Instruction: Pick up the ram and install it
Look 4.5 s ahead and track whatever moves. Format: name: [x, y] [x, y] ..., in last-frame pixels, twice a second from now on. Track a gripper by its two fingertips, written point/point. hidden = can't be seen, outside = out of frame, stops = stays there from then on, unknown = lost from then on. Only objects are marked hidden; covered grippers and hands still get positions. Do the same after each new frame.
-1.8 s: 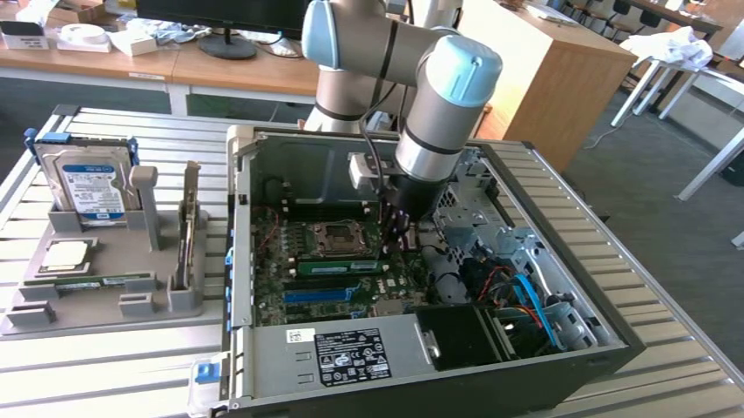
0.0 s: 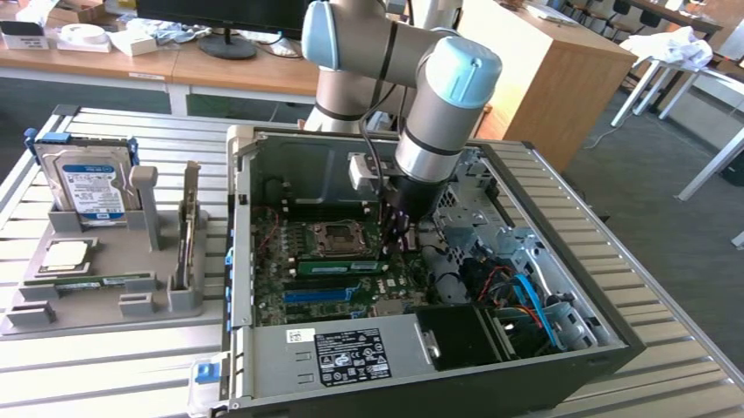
robot gripper: [384, 266]/[388, 266] [384, 266]/[388, 266] [384, 266]/[388, 266] [384, 265]/[388, 265] [384, 262]/[388, 262] [385, 259]/[389, 259] [386, 257]/[390, 257] [385, 257]/[390, 257] [377, 257]/[382, 257] [370, 257]/[374, 257]

